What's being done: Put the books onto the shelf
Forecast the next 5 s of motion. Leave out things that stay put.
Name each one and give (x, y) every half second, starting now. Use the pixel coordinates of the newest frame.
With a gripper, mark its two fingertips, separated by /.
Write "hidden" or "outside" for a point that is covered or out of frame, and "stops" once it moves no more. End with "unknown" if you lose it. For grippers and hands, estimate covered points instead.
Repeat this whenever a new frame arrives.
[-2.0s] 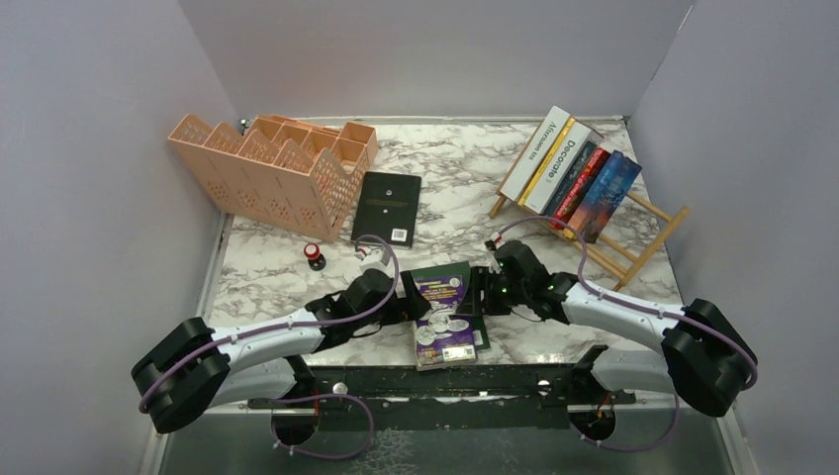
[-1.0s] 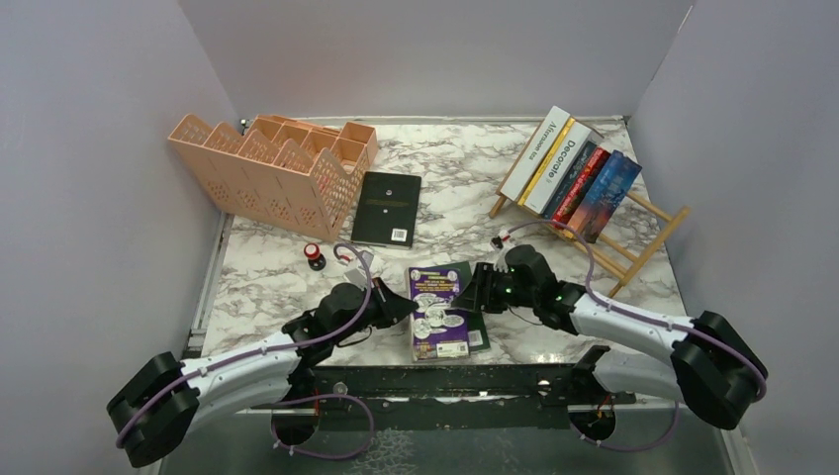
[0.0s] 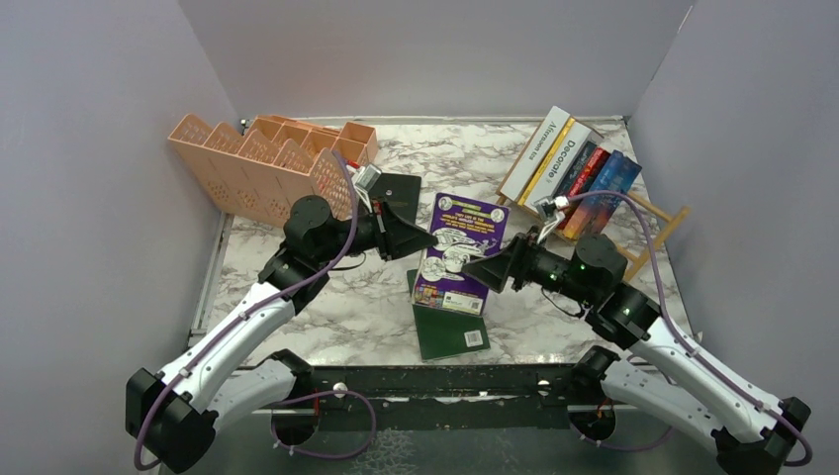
purple paperback book: (460, 255) (466, 256) (502, 222) (611, 172) (617, 180) (606, 193) (609, 201) (610, 204) stops
robot's left gripper: (436, 235)/(436, 235) (436, 236)/(436, 237) (403, 223)/(425, 231) (388, 226)/(414, 232) (387, 232)/(414, 238) (381, 246)/(408, 255) (388, 257)/(412, 266) (388, 257)/(413, 266) (388, 257)/(413, 266) (376, 259)/(407, 263) (391, 286)/(415, 282)
robot's right gripper: (464, 266)/(478, 258) (475, 268)/(476, 265) (499, 222)/(505, 221) (613, 185)/(622, 189) (608, 186)/(617, 190) (603, 198)/(611, 202) (603, 207)/(610, 211) (594, 208)/(610, 219) (593, 194)/(615, 209) (544, 198)/(566, 205) (478, 276)/(498, 275)

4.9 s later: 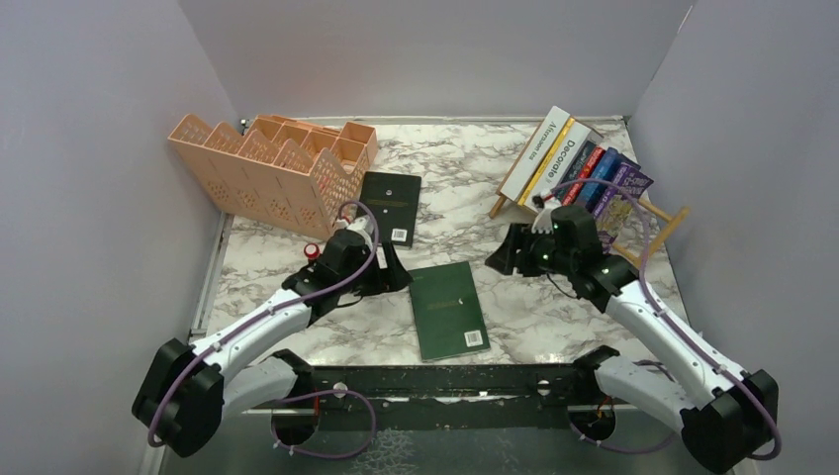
green hardcover book: (448, 311) (448, 311) (452, 311) (452, 307) (452, 306) (451, 299) (452, 293) (451, 288) (452, 285) (468, 254) (555, 197)
robot's left gripper: (386, 282)/(412, 278) (404, 300)/(424, 296) (420, 298)/(428, 296) (425, 287)/(432, 283) (434, 296)/(442, 290) (439, 295)/(439, 295) (436, 285)/(436, 285) (436, 281)/(436, 281) (438, 274)/(438, 274) (419, 259)/(426, 259) (398, 255)/(417, 256)
robot's right gripper: (488, 260)/(507, 260) (472, 304)/(492, 304) (462, 299)/(480, 302) (462, 297)/(479, 301) (461, 296)/(478, 302) (462, 293)/(480, 299) (470, 285)/(486, 293) (457, 297)/(467, 299) (468, 297)/(469, 297) (475, 272)/(476, 272) (550, 210)/(553, 210)

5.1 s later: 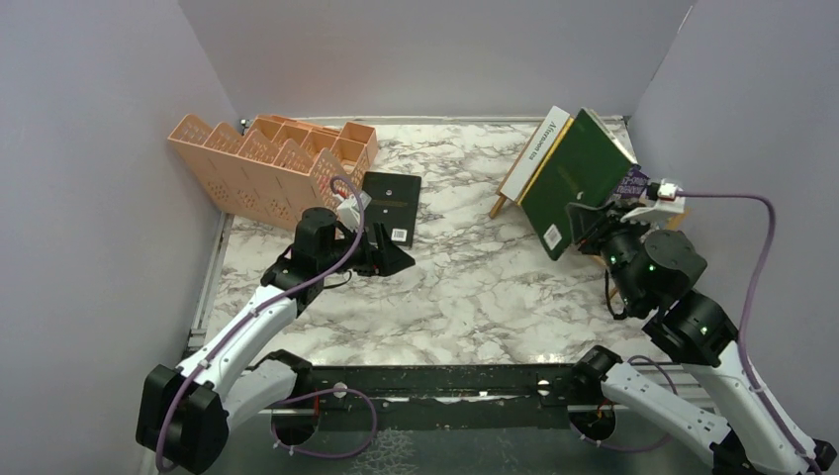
green hardcover book: (577, 184) (626, 177) (610, 192) (616, 200) stops
robot's left gripper: (393, 257)/(413, 259) (380, 259)/(404, 262) (379, 261)/(402, 265) (378, 269)/(400, 273) stops
robot's right gripper: (573, 203)/(577, 203) (638, 195)/(643, 197) (612, 204)/(617, 205) (606, 212)/(610, 213) (603, 209)/(609, 212) (594, 207)/(613, 217) (582, 199)/(603, 211) (590, 197)/(614, 211) (590, 213)/(603, 220) (589, 213)/(595, 216) (581, 208)/(602, 220)

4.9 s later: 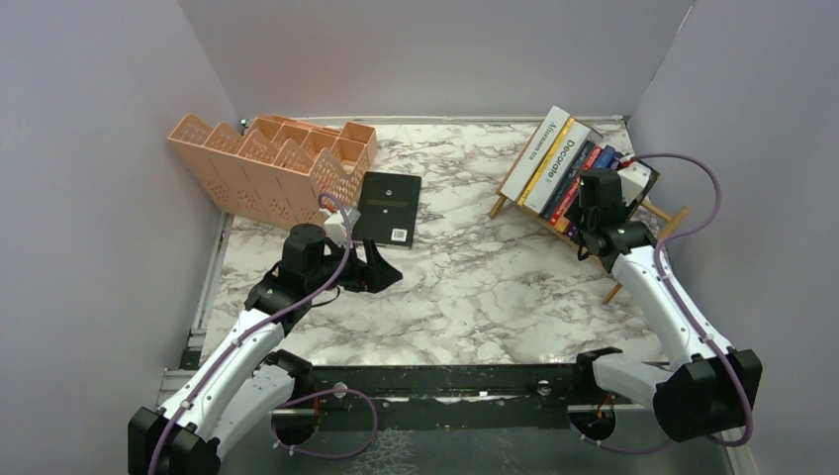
black hardcover book: (387, 209) (387, 209) (387, 209) (387, 209) (387, 209) (387, 209) (389, 209) (396, 207) (403, 212) (411, 219) (418, 226)
robot's left gripper: (379, 270)/(401, 273) (374, 269)/(398, 272) (363, 234)/(391, 234) (362, 226)/(396, 226) (357, 222)/(391, 224) (353, 225)/(387, 222) (348, 236)/(382, 229) (366, 235)/(394, 232) (366, 226)/(396, 224) (374, 226)/(396, 225) (390, 246)/(410, 246)
robot's right gripper: (582, 208)/(602, 220) (569, 189)/(591, 199) (496, 205)/(516, 208) (440, 261)/(459, 260) (450, 262)/(470, 263) (450, 263)/(470, 264) (449, 267)/(468, 268) (443, 264)/(463, 265) (416, 242)/(440, 244) (416, 239)/(429, 239) (437, 263)/(447, 263)

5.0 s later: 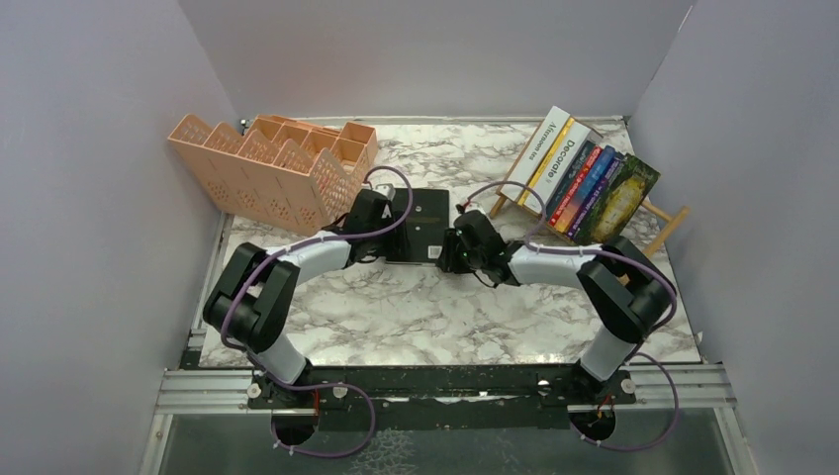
black hardcover book: (418, 226) (423, 239) (425, 242) (426, 240) (426, 238) (432, 239) (448, 242) (451, 248) (452, 243) (463, 235) (535, 215)
robot's left gripper: (390, 247)/(410, 246) (390, 274)/(415, 272) (393, 260)/(416, 257) (404, 249)/(418, 244) (421, 254)/(429, 251) (428, 255)/(428, 255) (433, 249)/(433, 249) (431, 258)/(431, 258) (429, 253)/(429, 253) (417, 255)/(431, 252) (386, 244)/(411, 246)
robot's right gripper: (437, 264)/(447, 264) (453, 276)/(472, 276) (442, 264)/(460, 263) (440, 263)/(455, 264) (438, 263)/(452, 266) (445, 259)/(462, 264) (457, 253)/(477, 263) (452, 266)/(462, 273) (462, 259)/(464, 261) (469, 253)/(471, 253) (531, 213)/(535, 213)

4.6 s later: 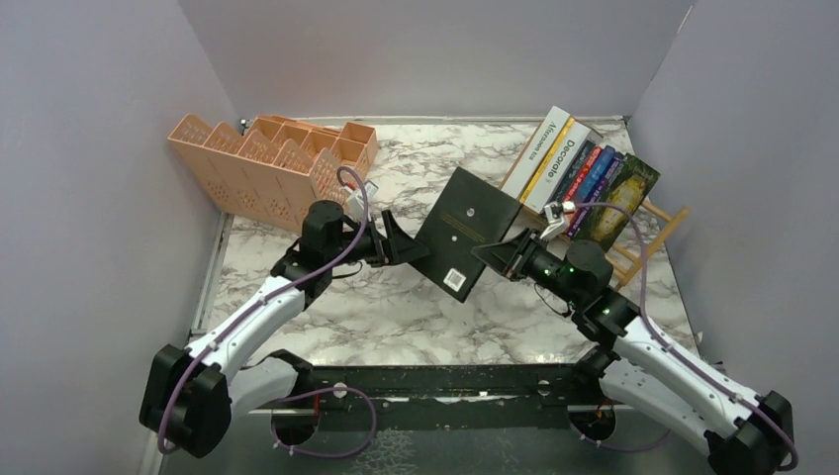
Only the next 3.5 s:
black hardcover book: (465, 234) (553, 210) (640, 186) (645, 191) (629, 203) (623, 207) stops
robot's left gripper: (410, 250)/(427, 249) (383, 245)/(409, 247) (377, 254)/(403, 256) (376, 256)/(403, 258) (376, 256)/(402, 258) (375, 255)/(402, 257) (375, 255)/(402, 257) (354, 244)/(386, 246)
robot's right gripper: (475, 248)/(477, 249) (548, 206)/(553, 207) (634, 197)/(641, 200) (597, 212)/(603, 214) (605, 215)/(610, 217) (601, 207)/(614, 214) (594, 197)/(617, 211) (603, 184)/(640, 203)

